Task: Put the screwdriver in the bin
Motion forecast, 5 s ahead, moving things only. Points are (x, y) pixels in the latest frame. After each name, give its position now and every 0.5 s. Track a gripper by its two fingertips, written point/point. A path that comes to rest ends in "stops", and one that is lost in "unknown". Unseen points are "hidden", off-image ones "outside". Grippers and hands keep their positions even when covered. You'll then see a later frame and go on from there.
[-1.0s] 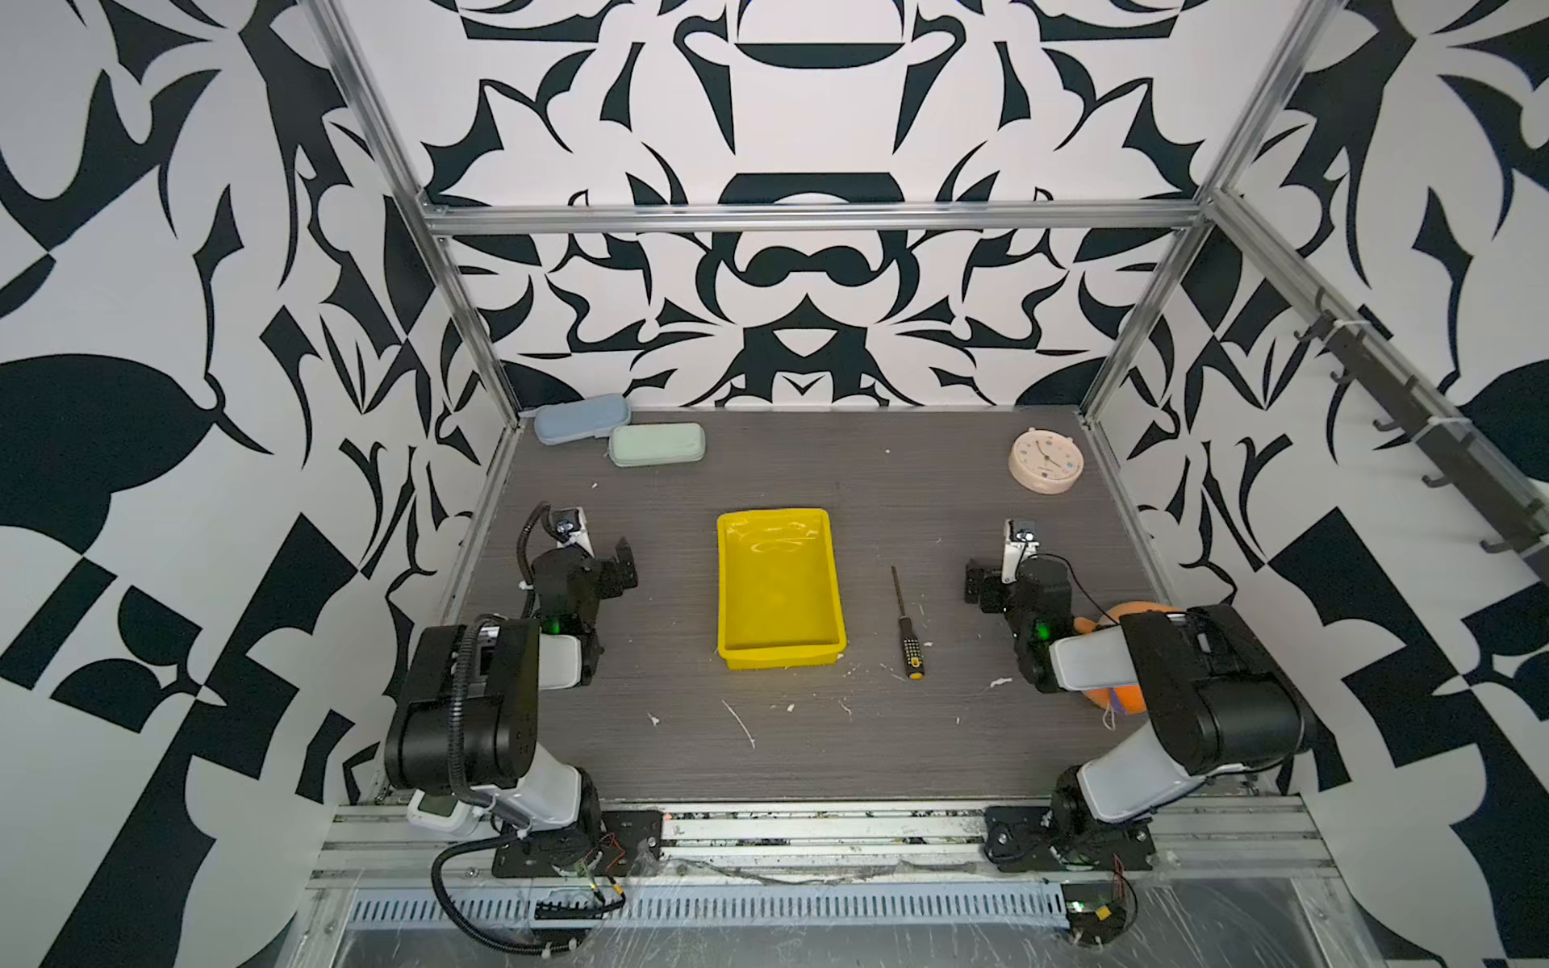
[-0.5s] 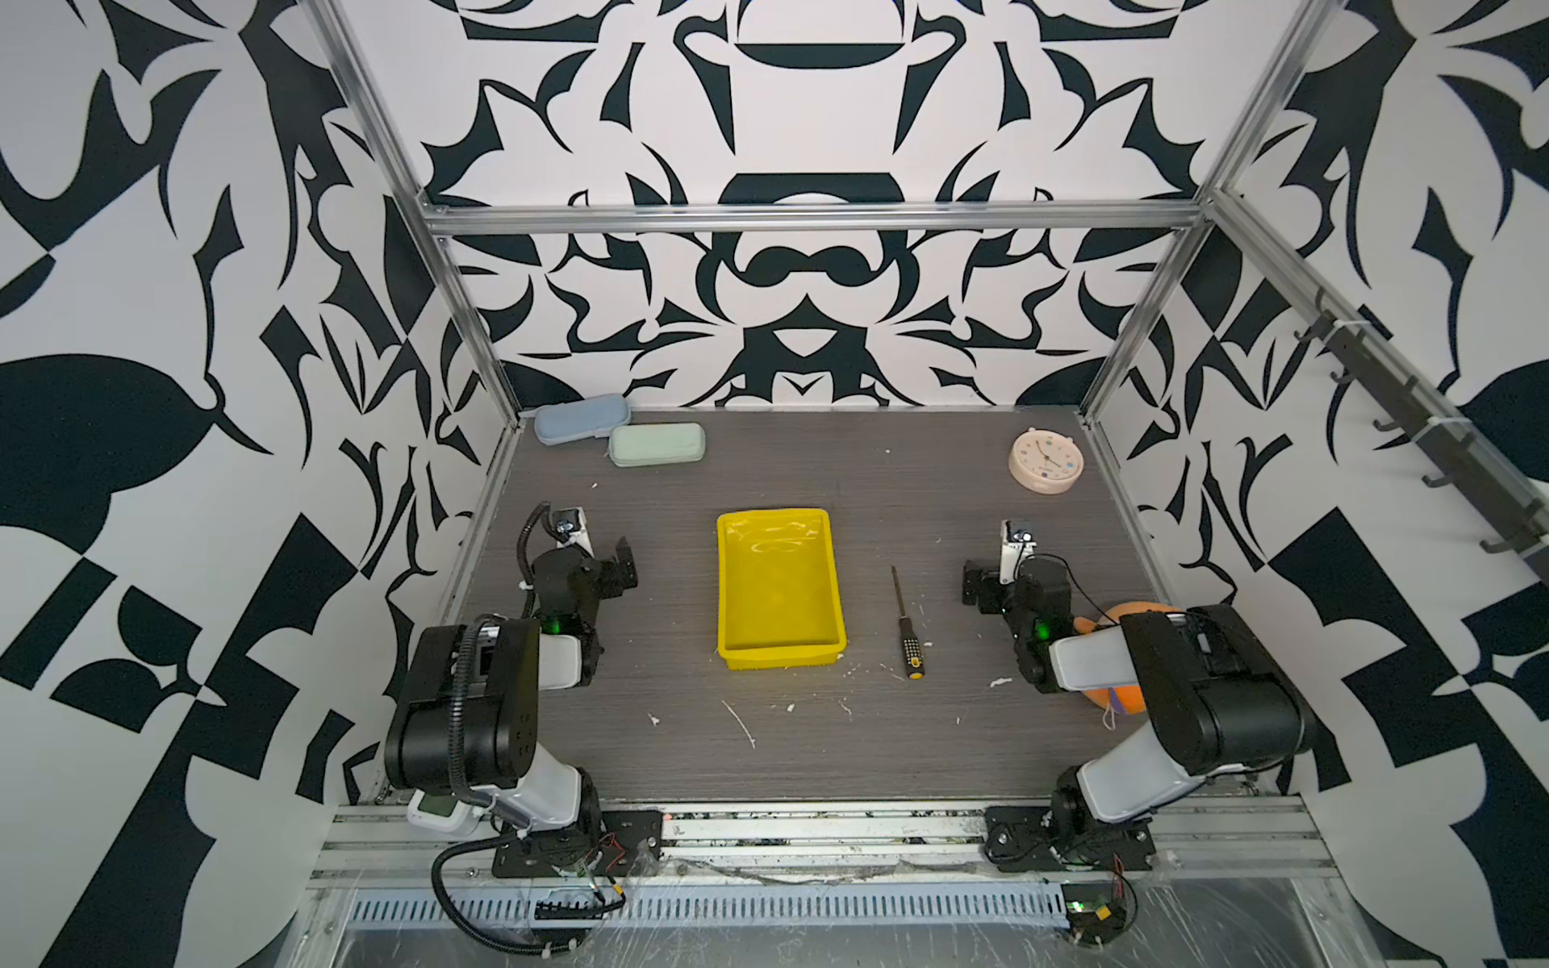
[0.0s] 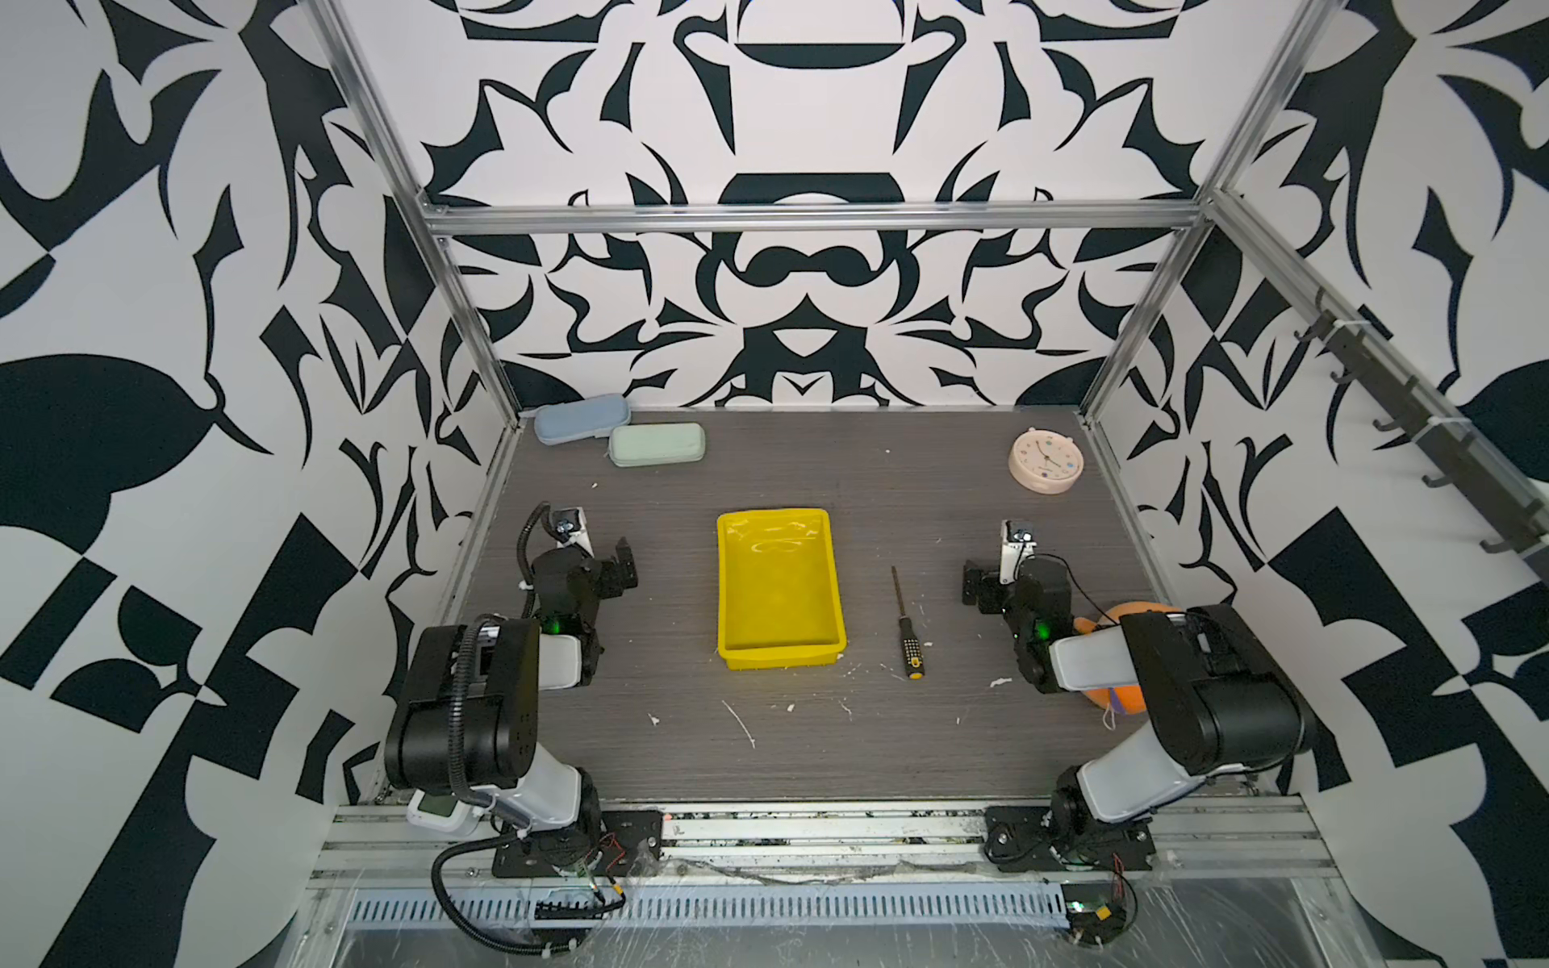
black and yellow screwdriver: (905, 624) (905, 624) (905, 624) (905, 624) (905, 624) (905, 624) (905, 624) (905, 624) (907, 615) (893, 580) (785, 555)
left gripper: (581, 540)/(624, 540) (588, 545)/(630, 545) (617, 554)/(644, 552) (605, 576)/(632, 583) (582, 593)/(610, 609) (574, 607)/(603, 622) stops
right gripper: (971, 564)/(1014, 561) (968, 569)/(1011, 566) (961, 571)/(1004, 569) (987, 532)/(1026, 535) (998, 581)/(1022, 558) (927, 637)/(943, 610) (904, 653)/(928, 644) (898, 659)/(921, 654) (900, 645)/(917, 643) (879, 614)/(896, 616) (773, 589)/(790, 592)

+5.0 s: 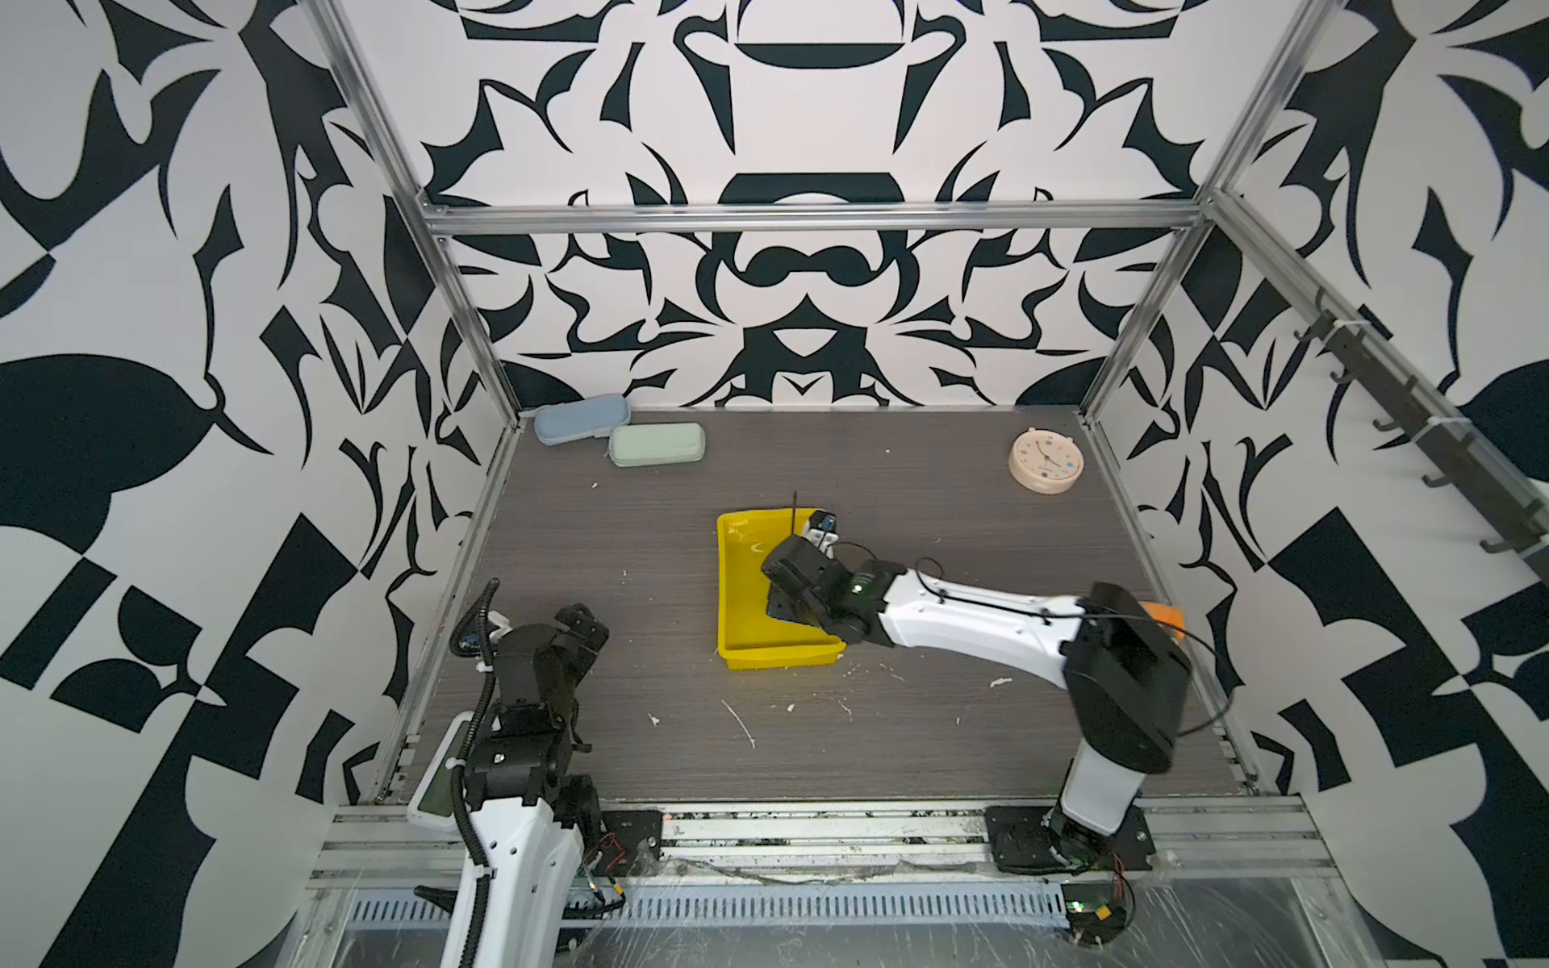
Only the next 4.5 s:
black and yellow screwdriver: (789, 554) (754, 564) (756, 573) (770, 593) stops
left gripper: (569, 610)/(598, 622) (569, 610)/(598, 622) (569, 610)/(598, 622) (570, 611)/(599, 623) (572, 612)/(603, 624) (574, 612)/(605, 624) (574, 612)/(605, 624) (571, 610)/(604, 623) (560, 595)/(597, 606) (538, 551)/(578, 549)
right gripper: (777, 588)/(794, 590) (740, 600)/(757, 602) (739, 608)/(757, 610) (763, 608)/(790, 613) (835, 585)/(866, 590) (978, 598)/(1043, 597) (977, 579)/(1057, 576) (967, 565)/(1047, 562) stops

